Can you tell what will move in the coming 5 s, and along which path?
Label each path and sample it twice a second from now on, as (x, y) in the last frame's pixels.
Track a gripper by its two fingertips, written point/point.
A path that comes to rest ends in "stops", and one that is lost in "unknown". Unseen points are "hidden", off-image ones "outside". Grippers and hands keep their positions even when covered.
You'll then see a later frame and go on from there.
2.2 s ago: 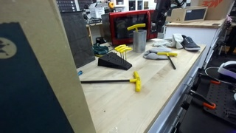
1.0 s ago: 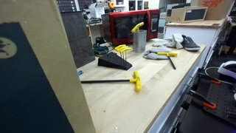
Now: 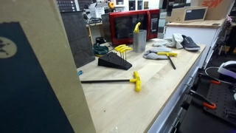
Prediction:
gripper: (164, 9)/(169, 12) (155, 3)/(158, 6) (144, 9)/(143, 12) (143, 12)/(143, 16) (140, 16)/(140, 19) (139, 13)/(139, 17) (138, 14)/(139, 18) (136, 19)/(138, 22) (137, 21)/(143, 21) (135, 22)/(142, 20) (132, 26)/(139, 25)

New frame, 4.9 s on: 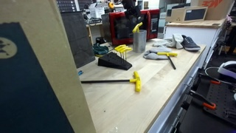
large yellow T-handle hex key: (138, 36) (138, 36) (138, 36) (138, 36) (138, 35) (139, 34) (138, 25) (138, 13) (134, 6) (125, 11) (115, 23)
gripper: (132, 25)/(139, 23) (133, 28)/(140, 27) (136, 25)/(141, 24) (137, 26)/(141, 25) (138, 28)/(141, 27) (138, 27)/(140, 27) (138, 15)/(140, 15) (139, 4)/(141, 4) outside (126, 4)/(127, 3) (116, 15)/(117, 14)

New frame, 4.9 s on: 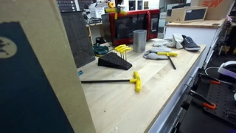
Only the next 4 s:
large yellow T-handle hex key: (116, 23) (112, 28) (108, 34) (108, 35) (111, 35) (111, 36) (110, 39) stops
gripper: (118, 14)/(118, 13) (111, 21)/(112, 20) (109, 25)/(110, 24) (110, 25)/(111, 24) (112, 26)/(113, 25) (113, 27)/(114, 26) (114, 27)/(116, 26) (115, 23)/(119, 20) (121, 5)/(125, 1)

